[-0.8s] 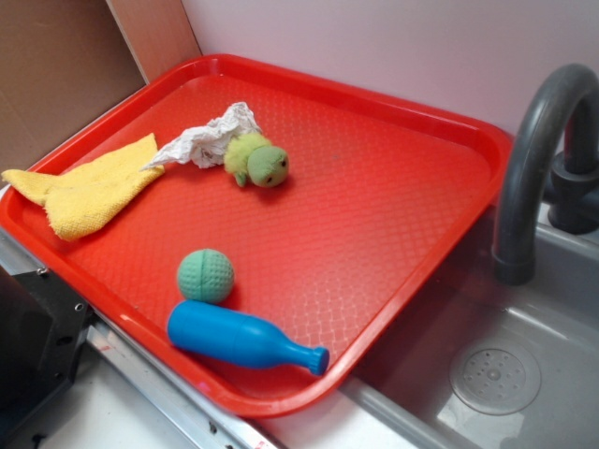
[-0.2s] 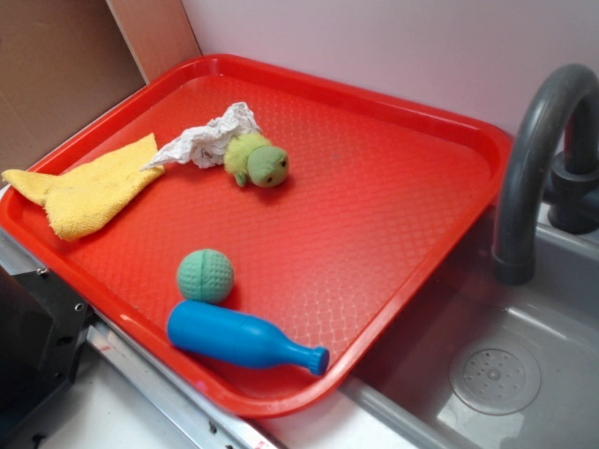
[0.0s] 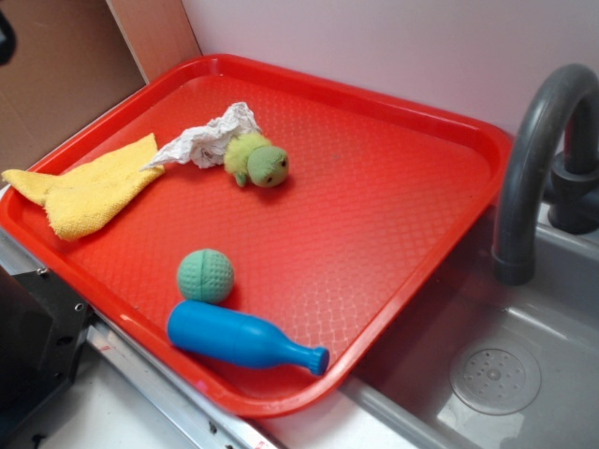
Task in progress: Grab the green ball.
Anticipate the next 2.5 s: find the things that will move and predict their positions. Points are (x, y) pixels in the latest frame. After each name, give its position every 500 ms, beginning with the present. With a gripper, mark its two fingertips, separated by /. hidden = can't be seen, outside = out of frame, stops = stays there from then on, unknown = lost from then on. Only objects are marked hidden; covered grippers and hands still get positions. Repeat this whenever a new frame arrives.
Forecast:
green dimpled ball: (205, 277) (205, 277) (205, 277) (199, 278) (193, 279) (187, 280)
robot's right gripper: outside/(5, 67) (65, 130)/(137, 122) (163, 204)/(235, 205) (178, 264)/(249, 272) (182, 301)/(244, 315) (190, 302)/(231, 312)

